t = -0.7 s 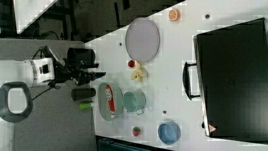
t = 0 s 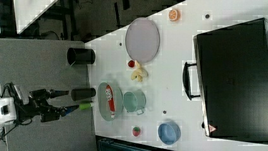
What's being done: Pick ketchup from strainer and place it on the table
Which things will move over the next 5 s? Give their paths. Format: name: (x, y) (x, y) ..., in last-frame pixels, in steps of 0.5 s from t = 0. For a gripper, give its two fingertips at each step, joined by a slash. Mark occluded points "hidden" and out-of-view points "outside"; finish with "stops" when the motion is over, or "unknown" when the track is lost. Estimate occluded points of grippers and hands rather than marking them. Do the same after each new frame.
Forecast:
red ketchup bottle: (111, 100) (111, 100) (111, 100) (111, 100) (111, 100) (111, 100) (106, 99) (97, 97) (88, 96) (98, 89) (118, 80)
black robot gripper: (69, 92)/(79, 106) (75, 98)/(83, 107) (82, 104)/(86, 107) (92, 105)/(95, 105) (100, 104)/(103, 104) (109, 104)/(111, 104) (107, 102)/(109, 103) (98, 101)/(101, 101) (90, 99)/(92, 99) (100, 93)/(103, 93) (119, 85)/(122, 85)

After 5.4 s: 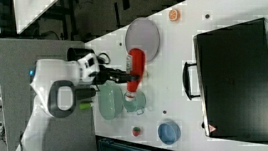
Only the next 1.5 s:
red ketchup bottle: (135, 72) (144, 77) (153, 82) (162, 87)
black robot gripper: (136, 78)/(139, 78) (144, 82)/(148, 82) (152, 87)/(156, 86) (161, 91)/(164, 91)

